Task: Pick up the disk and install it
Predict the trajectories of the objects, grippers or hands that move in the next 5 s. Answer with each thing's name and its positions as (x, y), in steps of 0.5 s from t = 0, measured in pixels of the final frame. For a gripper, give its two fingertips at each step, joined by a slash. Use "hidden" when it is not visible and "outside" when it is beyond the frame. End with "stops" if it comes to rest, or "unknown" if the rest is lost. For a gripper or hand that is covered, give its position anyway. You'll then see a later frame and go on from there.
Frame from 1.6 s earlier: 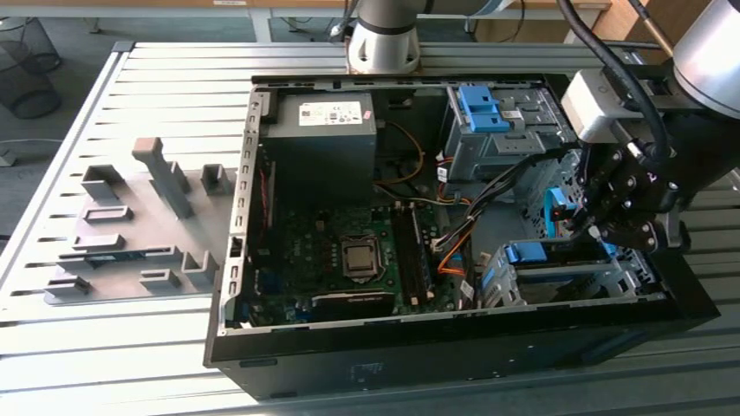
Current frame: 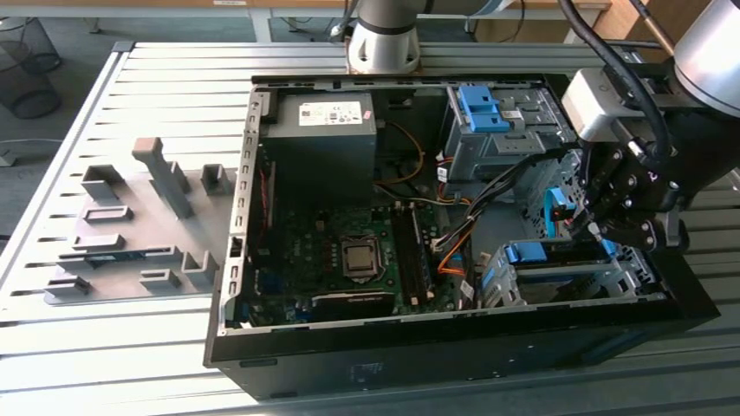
gripper: (579, 233)/(579, 233) (576, 233)/(576, 234) (573, 232)/(573, 232) (581, 222)/(581, 222) (586, 214)/(586, 215) (575, 213)/(575, 214) (572, 211)/(572, 211) (571, 210)/(571, 210) (567, 203)/(572, 216) (563, 196)/(571, 215) (563, 198)/(571, 216)

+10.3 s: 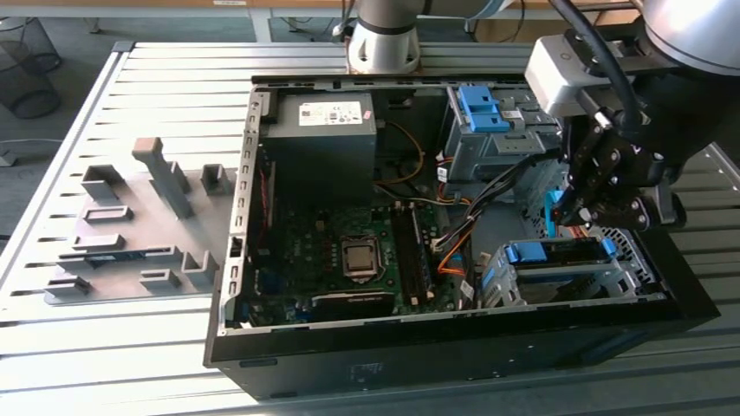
gripper: (565, 210)/(571, 222) (566, 210)/(572, 222) (567, 212)/(572, 224) (569, 216)/(571, 221) (573, 216)/(575, 221) (574, 218)/(576, 222) (573, 218)/(575, 223) (566, 219)/(568, 224) (569, 219)/(571, 224) stops

